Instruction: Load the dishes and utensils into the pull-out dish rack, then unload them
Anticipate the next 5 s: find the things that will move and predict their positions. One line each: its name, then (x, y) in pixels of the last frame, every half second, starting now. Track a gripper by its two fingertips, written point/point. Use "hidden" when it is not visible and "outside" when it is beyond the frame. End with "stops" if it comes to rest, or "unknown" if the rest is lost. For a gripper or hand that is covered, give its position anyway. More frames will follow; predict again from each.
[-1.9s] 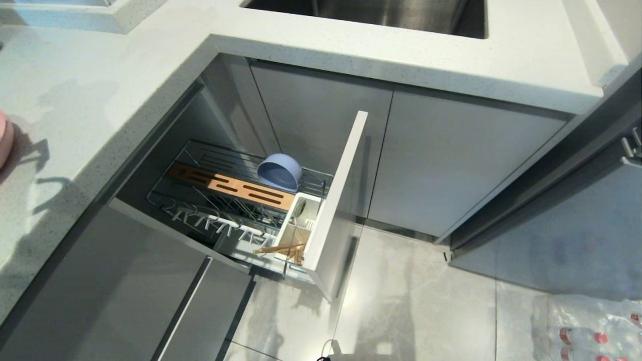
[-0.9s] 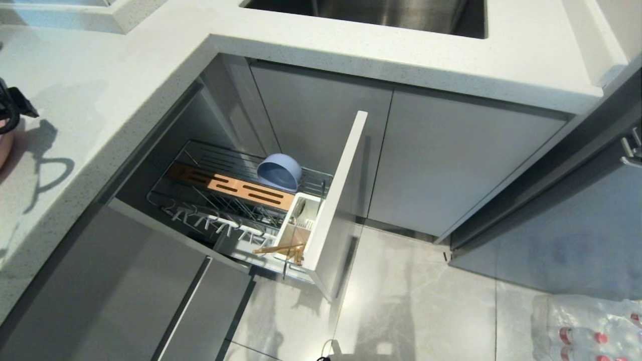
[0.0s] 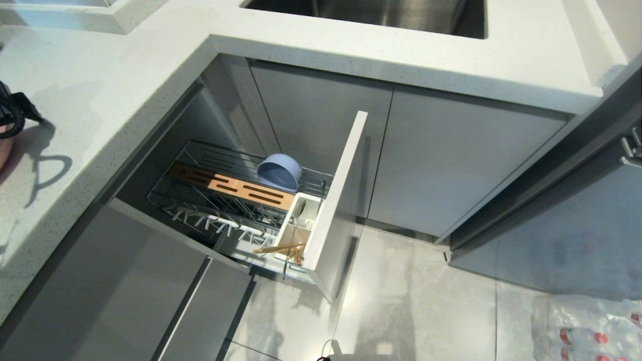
pink plate: (0, 143) (0, 140) (0, 131) (0, 125) hidden hidden hidden (17, 69) (91, 62) (171, 73) (222, 133)
robot's left gripper: outside/(35, 120) outside/(37, 123) outside/(9, 131) outside outside outside outside outside outside outside (211, 63)/(212, 62)

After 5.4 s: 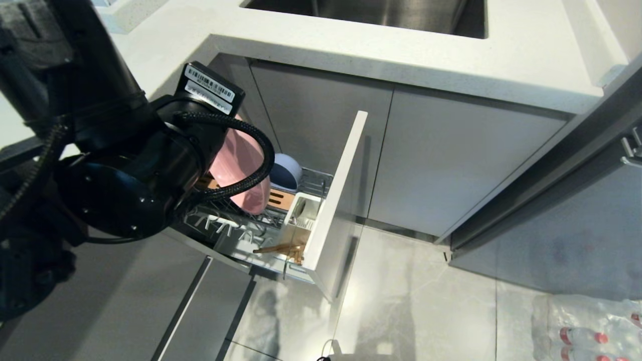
pink plate: (238, 164) (241, 175) (244, 185) (249, 197) (253, 200) (253, 196) (251, 196) (250, 193) (251, 190) (251, 193) (249, 199)
robot's left gripper: (225, 98)/(225, 97) (229, 114)/(230, 113) (231, 128)/(231, 127) (236, 147)/(236, 146) (236, 151)/(236, 150) (231, 150)/(231, 149) (231, 151)/(231, 150) (228, 143)/(228, 143) (227, 148)/(227, 147) (228, 156)/(228, 155) (231, 167)/(231, 167)

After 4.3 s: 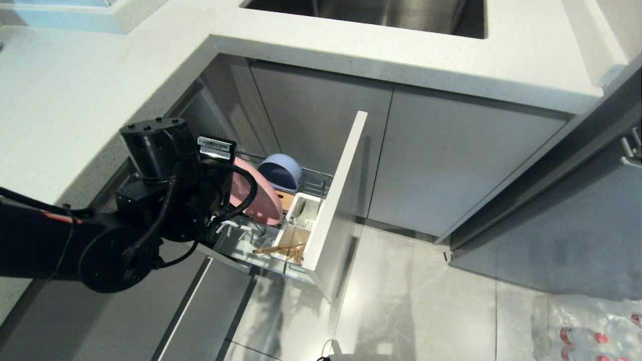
pink plate: (252, 192) (250, 197) (248, 202) (247, 206) stops
robot's left gripper: (228, 152)/(228, 151) (229, 162)/(229, 162) (233, 176)/(233, 175) (233, 181)/(234, 180) (233, 181)/(234, 181) (229, 192)/(237, 167) (221, 199)/(235, 160) (206, 196)/(222, 151) (214, 172)/(215, 170) (158, 165)/(160, 164) outside

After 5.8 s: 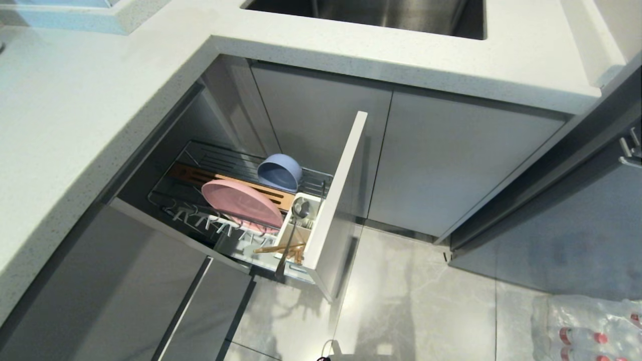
robot's left gripper: outside outside outside outside outside outside outside outside outside (161, 81)/(162, 79) (212, 140)/(212, 139)

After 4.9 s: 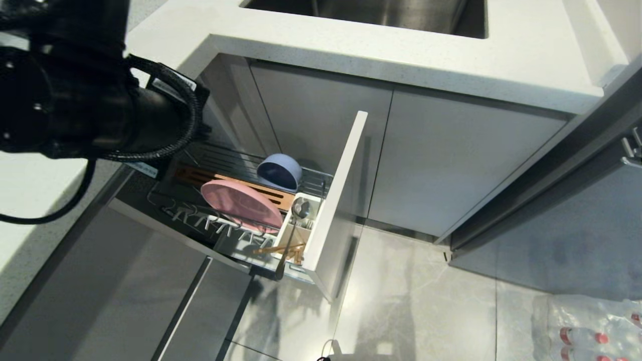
pink plate: (243, 206) (243, 206) (243, 206) (243, 206) (243, 206) (243, 206) (243, 206) (243, 206) (243, 206) (243, 207) (243, 186)
robot's left gripper: (205, 129)/(205, 127) (229, 170)/(229, 169) (229, 187)/(229, 186) (224, 200)/(239, 179) (216, 209)/(241, 172) (222, 212)/(247, 170) (226, 215)/(250, 172) (230, 217)/(252, 174) (237, 203)/(246, 187) (240, 194)/(242, 190) (239, 174)/(241, 169)

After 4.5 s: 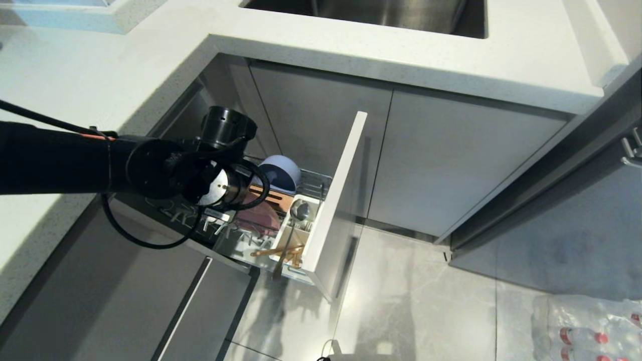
pink plate: (243, 207) (243, 185) (244, 162) (158, 74) (22, 29) hidden hidden hidden (0, 135) (0, 144) (0, 146)
robot's left gripper: (240, 194)/(242, 189) (238, 172)/(241, 167) (235, 117)/(236, 113) outside outside outside outside outside outside (4, 147)/(7, 147) (7, 147)/(11, 147)

